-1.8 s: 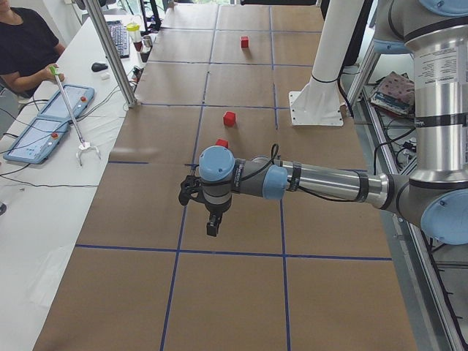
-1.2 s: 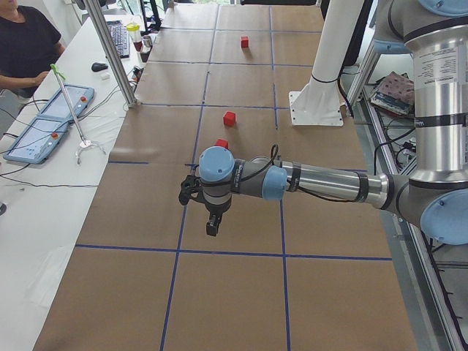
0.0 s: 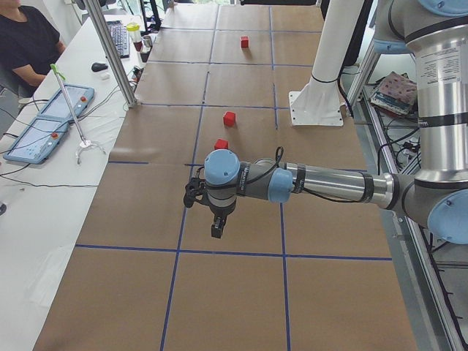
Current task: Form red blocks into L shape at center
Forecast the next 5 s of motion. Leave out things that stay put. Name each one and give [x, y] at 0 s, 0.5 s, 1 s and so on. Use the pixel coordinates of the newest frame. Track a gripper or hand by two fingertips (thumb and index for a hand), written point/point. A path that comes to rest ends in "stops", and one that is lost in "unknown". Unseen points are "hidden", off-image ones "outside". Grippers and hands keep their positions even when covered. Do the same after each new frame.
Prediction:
red cube: [244, 42] [244, 42] [244, 42] [244, 42] [244, 42] [244, 42] [240, 47] [235, 51] [235, 74] [236, 92] [238, 98]
robot's right gripper: [244, 9]/[242, 4] [242, 15]/[241, 11] [241, 29]/[239, 23] [244, 38]/[242, 32] [246, 43]/[245, 37] [246, 46]/[244, 40] [244, 47]/[243, 43] [236, 54]/[235, 51] [236, 81]/[236, 77] [234, 98]/[235, 93] [236, 103]/[237, 98]

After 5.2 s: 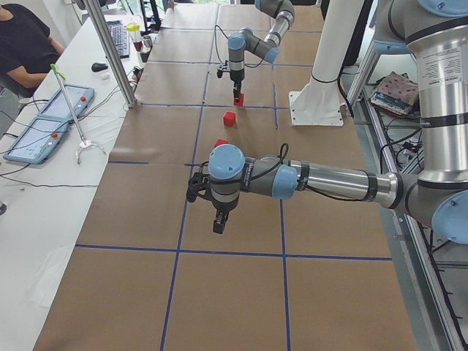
hand on the left: outside outside [1, 50]/[0, 60] [5, 52]/[5, 63] [11, 55]/[12, 67] [16, 58]/[19, 71] [30, 62]/[35, 70] [41, 64]/[50, 68] outside outside outside
robot's left gripper: [221, 229]/[228, 204] [221, 228]/[228, 204] [221, 228]/[228, 204] [220, 227]/[228, 203] [219, 225]/[226, 200] [211, 191]/[220, 170] [219, 143]/[228, 127] [229, 124]/[237, 111] [231, 123]/[239, 111] [229, 122]/[237, 111] [225, 125]/[233, 114]
robot's right gripper: [237, 105]/[238, 99] [239, 107]/[240, 101] [240, 108]/[241, 102] [239, 109]/[241, 102] [238, 100]/[240, 90] [230, 71]/[233, 64] [228, 54]/[229, 47] [231, 48]/[231, 41] stops

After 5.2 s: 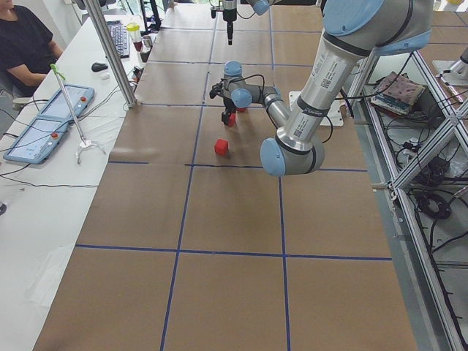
red cube: [230, 118] [226, 112] [223, 105] [225, 103] [230, 104] [233, 104] [234, 104] [234, 104] [234, 104] [234, 104] hidden
robot's left gripper: [226, 125]/[234, 114] [226, 118]/[231, 112] [222, 109]/[224, 102] [227, 105]/[228, 99] [232, 107]/[232, 100] [234, 107]/[235, 101] [234, 107]/[235, 101] [234, 107]/[236, 99] [231, 104]/[233, 93] [219, 117]/[224, 105] [215, 141]/[222, 128]

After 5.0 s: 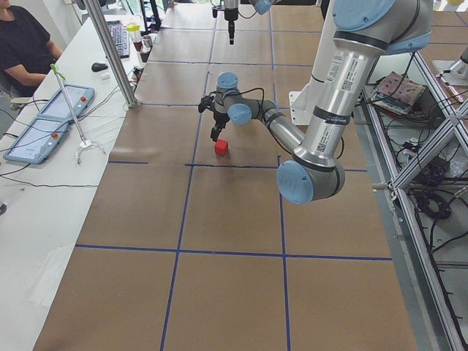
red cube: [222, 147] [222, 147] [222, 147] [222, 147] [222, 147] [223, 134] [225, 120] [228, 113] [230, 110] stops
robot's left gripper: [215, 141]/[222, 128] [214, 148]/[222, 135] [215, 151]/[222, 139] [214, 151]/[222, 138] [215, 151]/[221, 140] [216, 140]/[218, 132] [221, 123]/[216, 116] [234, 118]/[225, 114] [234, 114]/[224, 112] stops

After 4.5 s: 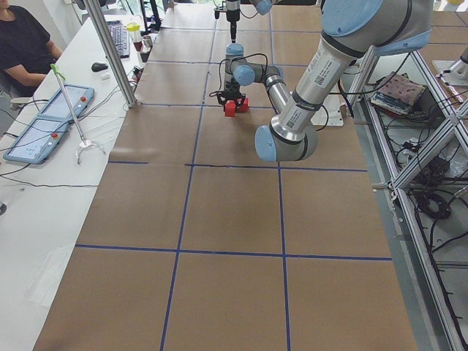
robot's left gripper: [235, 112]/[225, 111] [234, 111]/[224, 110] [237, 111]/[227, 111] [238, 111]/[228, 111] [239, 111]/[229, 111] [240, 110]/[229, 110] [244, 108]/[227, 108] [238, 100]/[221, 98] [232, 111]/[217, 103] [221, 144]/[211, 130] [217, 183]/[215, 163]
robot's right gripper: [235, 48]/[235, 41] [235, 48]/[235, 41] [235, 48]/[235, 41] [235, 48]/[235, 41] [235, 47]/[235, 40] [235, 47]/[235, 40] [235, 47]/[235, 40] [234, 45]/[234, 38] [228, 33]/[230, 27] [226, 19]/[227, 14] [230, 7]/[230, 2]

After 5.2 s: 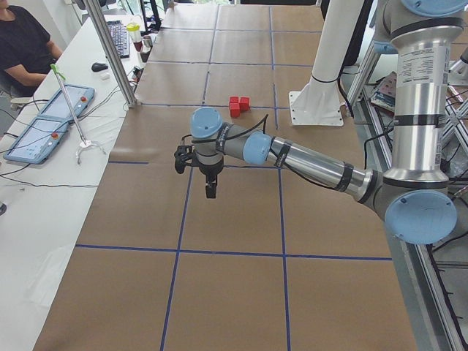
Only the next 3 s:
robot's left gripper: [213, 196]/[214, 174] [210, 244]/[217, 218] [211, 249]/[218, 223] stops
robot's right gripper: [232, 4]/outside [235, 2]/outside [235, 3]/outside [237, 4]/outside [244, 7]/[245, 2] stops

